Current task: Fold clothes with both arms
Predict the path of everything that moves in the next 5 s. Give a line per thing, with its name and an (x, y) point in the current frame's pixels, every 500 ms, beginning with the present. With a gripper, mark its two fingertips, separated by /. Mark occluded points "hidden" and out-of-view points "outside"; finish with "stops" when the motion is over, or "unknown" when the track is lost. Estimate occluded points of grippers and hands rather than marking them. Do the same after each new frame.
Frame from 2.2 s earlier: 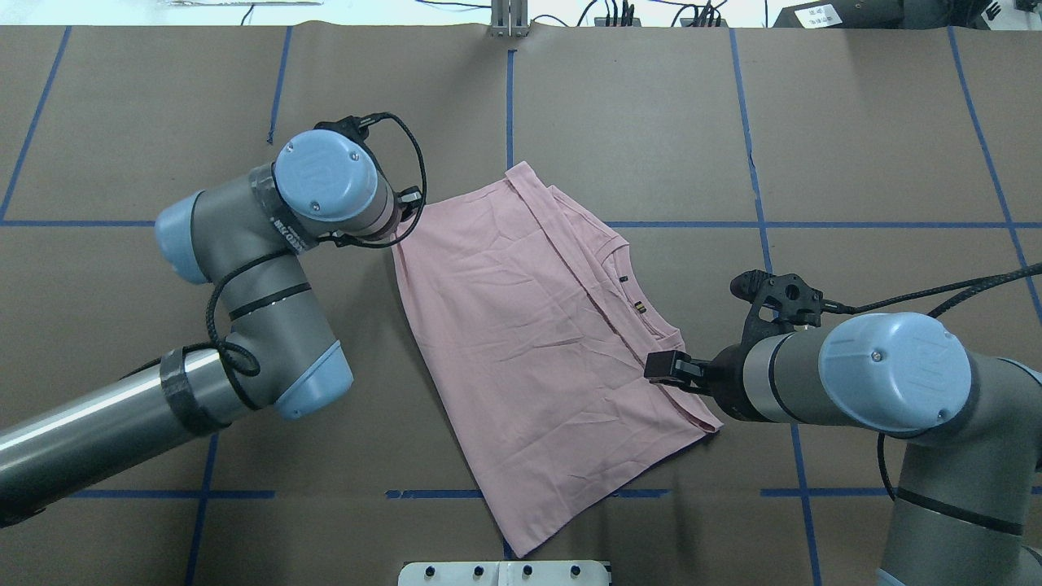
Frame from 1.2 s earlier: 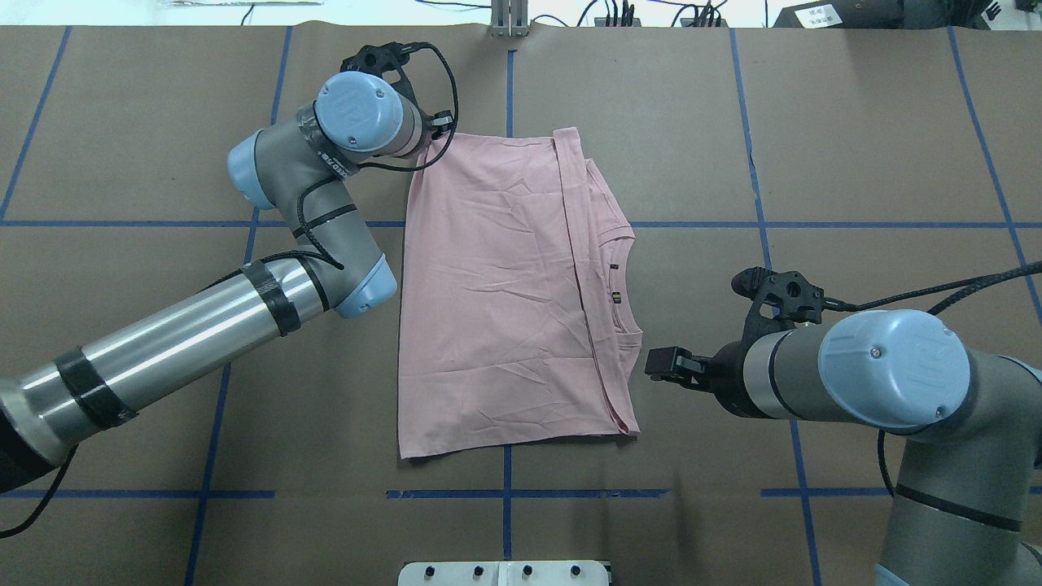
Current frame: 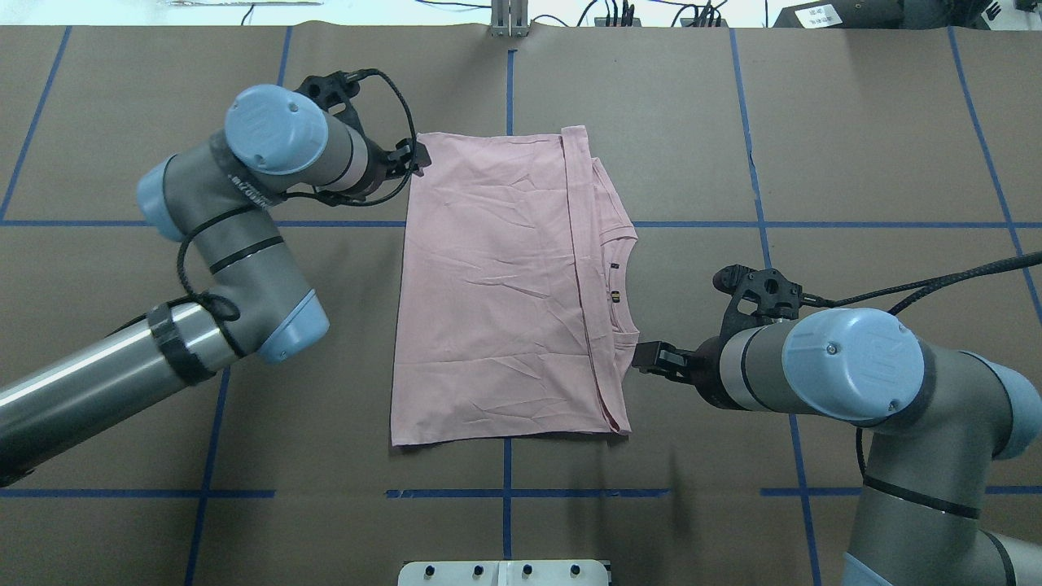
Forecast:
robot's left gripper: (369, 190)/(421, 169) (335, 318)/(389, 287) (366, 423)/(419, 387) (378, 444)/(427, 409) (380, 445)/(423, 415) (398, 439)/(409, 431) (404, 436)/(406, 435) (410, 430)/(411, 430) stops
robot's right gripper: (645, 365)/(709, 385) (643, 366)/(707, 385) (643, 364)/(708, 384) (643, 364)/(708, 383) (644, 362)/(708, 382) (644, 361)/(708, 381) (643, 360)/(707, 380) (616, 357)/(679, 380) (572, 373)/(631, 400) (567, 387)/(623, 414) (569, 391)/(625, 417)

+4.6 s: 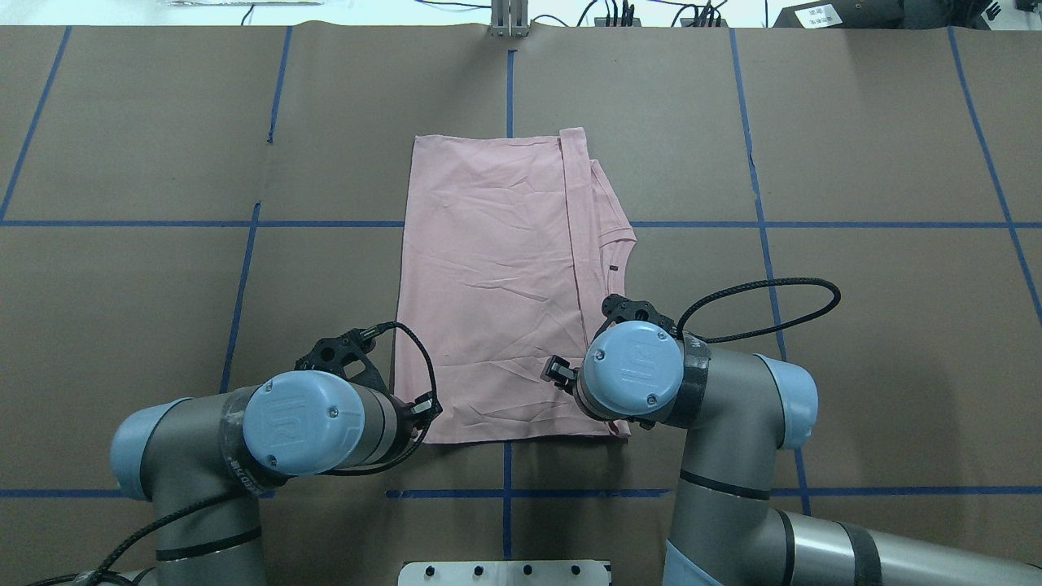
pink shirt: (508, 290) (508, 290) (511, 292) (514, 294) (514, 302) (511, 336) (511, 352) (515, 328) (521, 298) (524, 266) (525, 250)
robot's left gripper: (410, 428)/(411, 427) (410, 426)/(411, 426) (409, 424)/(410, 424) (408, 422)/(410, 421) (406, 419)/(408, 418) (403, 467)/(404, 466) (400, 502)/(402, 501) (403, 419)/(404, 418) (417, 336)/(418, 336) (418, 217)/(420, 216) (400, 156)/(428, 136)
robot's right gripper: (568, 389)/(624, 415) (570, 392)/(624, 418) (580, 402)/(611, 416) (589, 407)/(592, 408) (583, 402)/(585, 403) (575, 434)/(578, 436) (577, 468)/(580, 469) (584, 407)/(587, 408) (586, 313)/(588, 315) (576, 200)/(579, 201) (563, 135)/(594, 154)

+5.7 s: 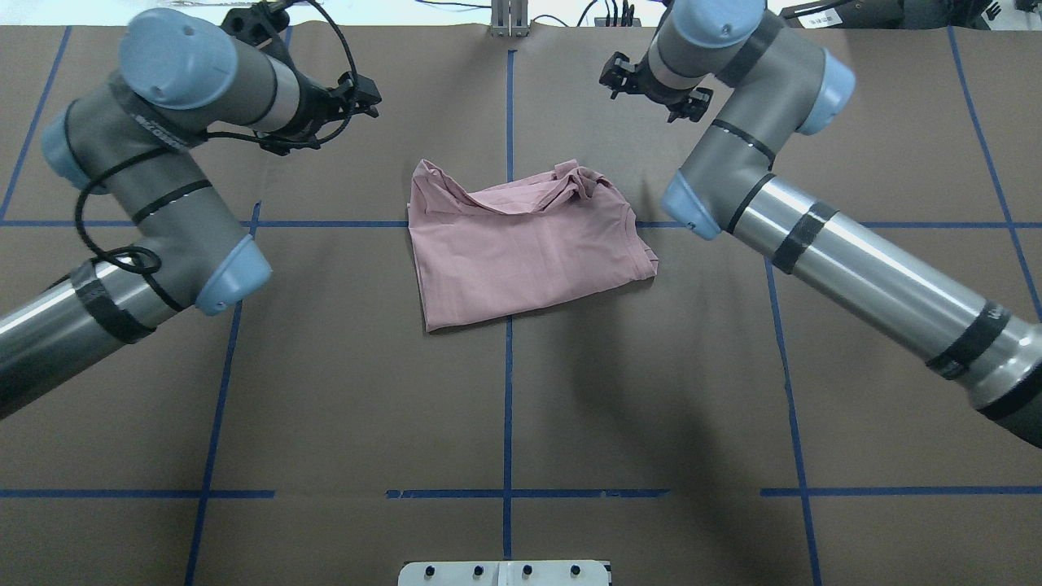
robot's left gripper: (318, 140)/(371, 111) (158, 106)/(222, 97) outside/(16, 100) outside outside outside outside outside outside outside outside
robot's right gripper: (620, 95)/(672, 116) (798, 91)/(861, 91) (1034, 131)/outside outside outside outside outside outside outside outside outside

